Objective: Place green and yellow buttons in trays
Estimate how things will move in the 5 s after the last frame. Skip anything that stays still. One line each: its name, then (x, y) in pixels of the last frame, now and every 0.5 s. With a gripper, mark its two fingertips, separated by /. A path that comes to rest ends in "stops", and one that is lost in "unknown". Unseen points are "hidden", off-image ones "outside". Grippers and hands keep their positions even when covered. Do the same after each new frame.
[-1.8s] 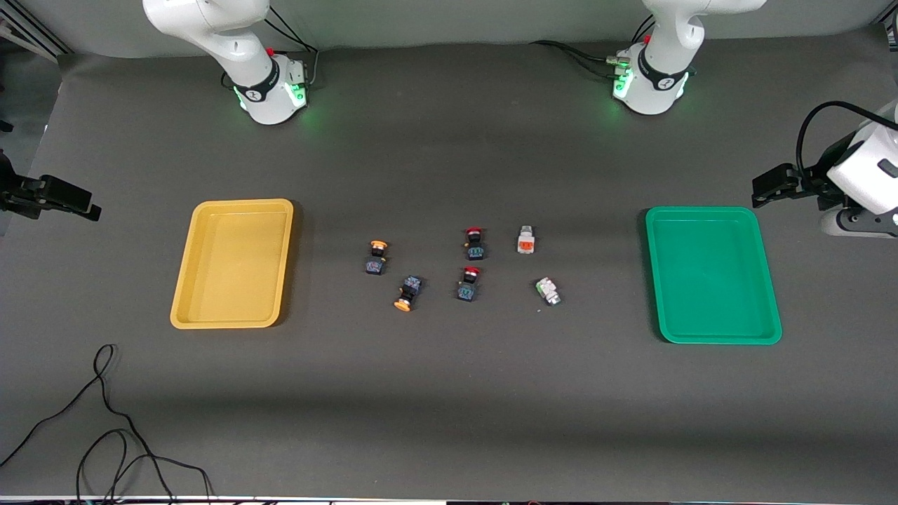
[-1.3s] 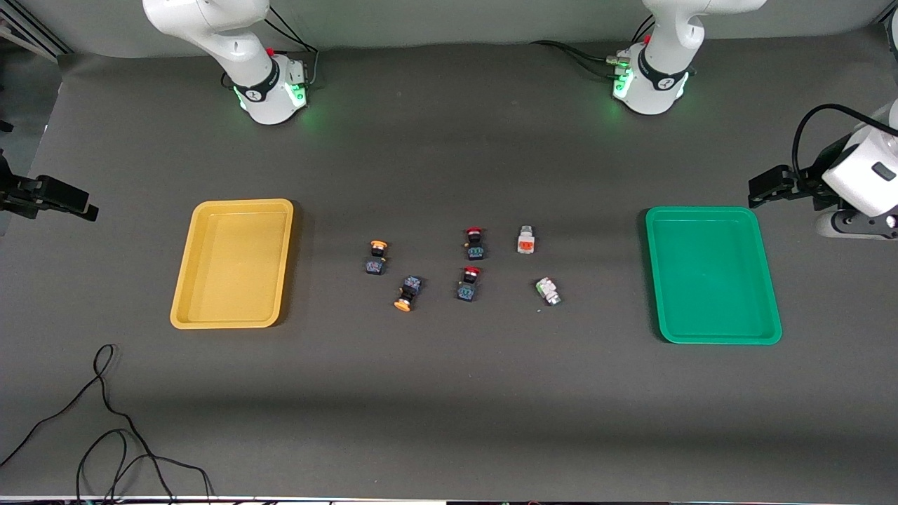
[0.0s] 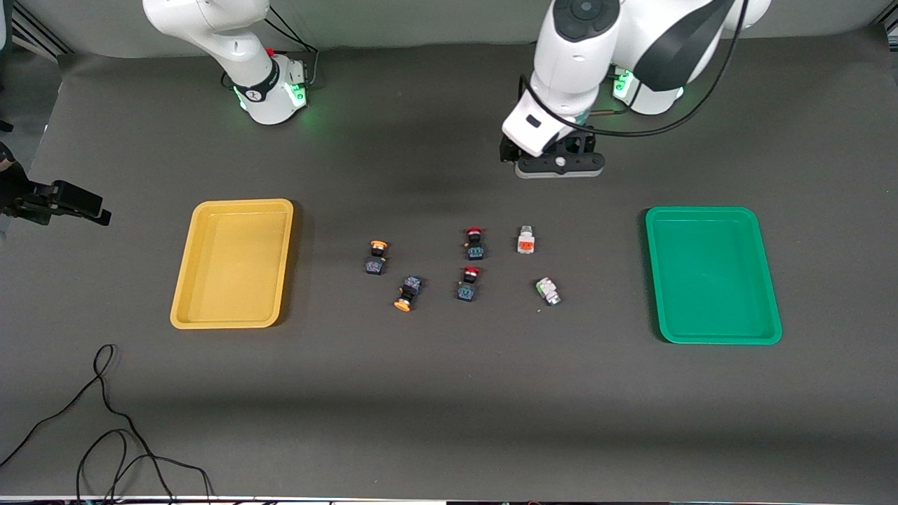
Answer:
white button with orange block: (526, 240) (526, 240) hidden hidden hidden hidden (693, 239) (719, 268) (699, 273) stops
yellow-capped black button: (376, 257) (376, 257) (376, 257) (376, 257) (376, 257) (376, 257) (376, 257) (376, 257) (378, 257) (379, 257) (354, 257)
robot's left gripper: (517, 167)/(565, 166) (510, 197)/(553, 195) (503, 236)/(539, 235) (511, 242)/(537, 241) (523, 247)/(540, 246) (569, 230)/(588, 227) (699, 243)/(719, 239) (709, 272)/(726, 270) (683, 281)/(707, 279) (710, 273)/(753, 271) (663, 272)/(709, 268)
robot's right gripper: (52, 219)/(107, 220) (67, 220)/(120, 221) (82, 226)/(133, 227) (137, 242)/(186, 243) (195, 260)/(241, 261) (271, 275)/(312, 282) (325, 278)/(365, 282) (352, 273)/(388, 276) (355, 268)/(390, 270) (364, 269)/(387, 271) (343, 271)/(359, 273)

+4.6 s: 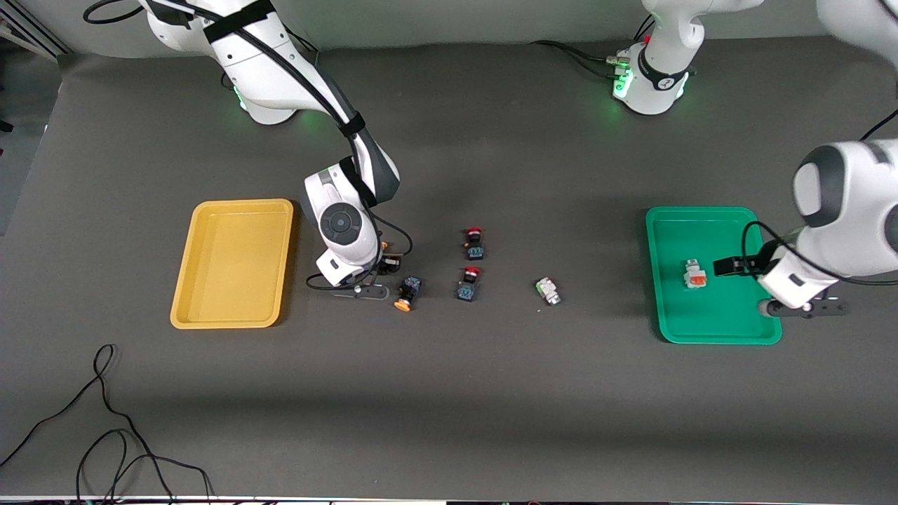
white button with green block: (547, 290) (547, 290) (547, 290) (547, 290) hidden hidden (620, 267) (740, 256) (763, 262) (745, 264) (731, 265)
yellow-capped black button: (379, 257) (332, 256) (237, 258) (225, 272) (247, 275) (255, 277) (256, 278) hidden (257, 278) stops
robot's left gripper: (718, 272)/(764, 270) (639, 270)/(685, 264) (561, 273)/(599, 254) (536, 298)/(568, 278) (533, 297)/(552, 287) (544, 299)/(556, 292) (595, 270)/(611, 265) (739, 255)/(756, 253) (760, 264)/(776, 264) (726, 265)/(739, 266) (729, 268)/(761, 270)
robot's right gripper: (367, 270)/(384, 272) (325, 268)/(342, 270) (225, 269)/(243, 268) (216, 285)/(233, 284) (243, 286)/(258, 286) (235, 289)/(267, 287) (257, 285)/(292, 288) (307, 295)/(343, 303) (369, 306)/(404, 316) (389, 301)/(421, 311) (397, 300)/(418, 306)

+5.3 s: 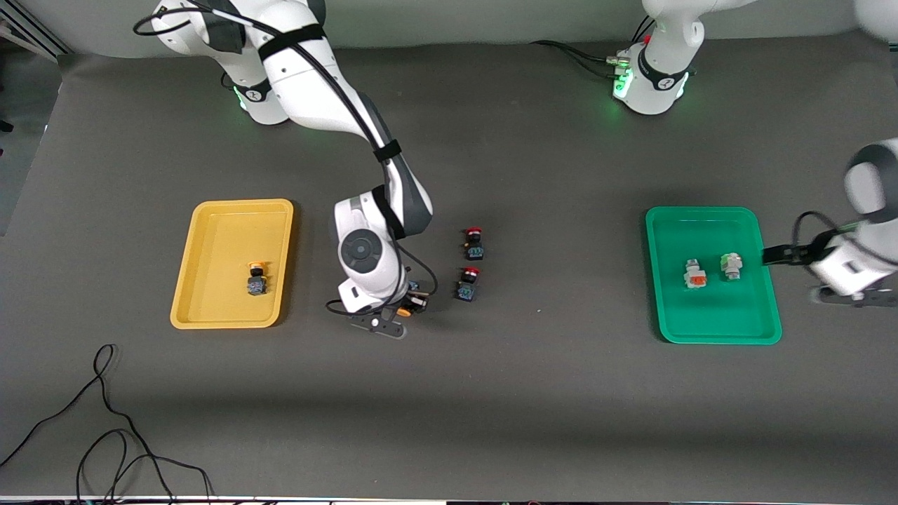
yellow-capped black button: (410, 299) (328, 288) (246, 277) (226, 276) (218, 278) stops
robot's left gripper: (767, 260)/(813, 262) (799, 223)/(853, 226) (770, 201)/(827, 204) (747, 191)/(805, 194) stops
robot's right gripper: (397, 307)/(409, 310) (336, 302)/(349, 304) (242, 289)/(256, 289) (197, 285)/(209, 283) (204, 286)/(217, 285) (204, 287)/(222, 285) (189, 290)/(225, 285) (129, 271)/(168, 265) (39, 236)/(89, 232) (19, 229)/(74, 227) (13, 226)/(69, 225)

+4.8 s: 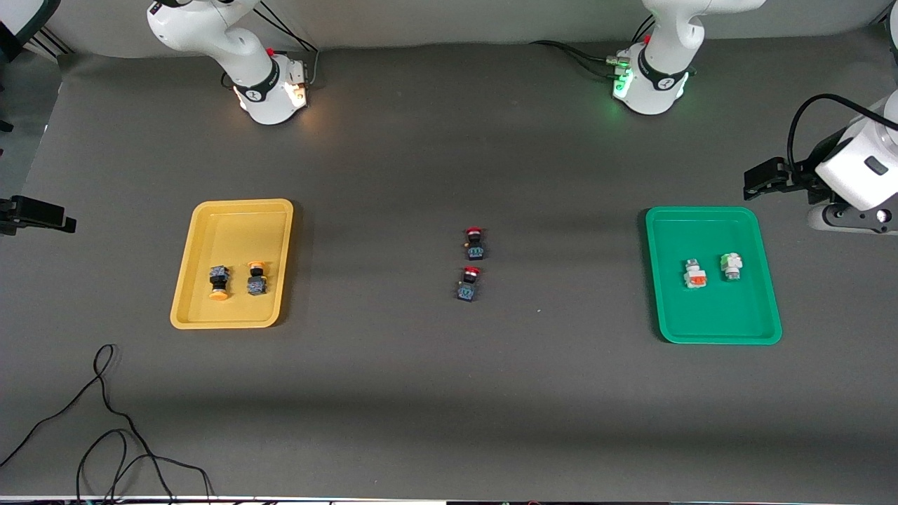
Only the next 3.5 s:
robot's right gripper: (17, 228)/(72, 226) (12, 226)/(68, 225) (8, 223)/(60, 223) (10, 212)/(62, 213) (17, 206)/(67, 207) outside/(51, 200) outside/(21, 186) outside/(24, 181)

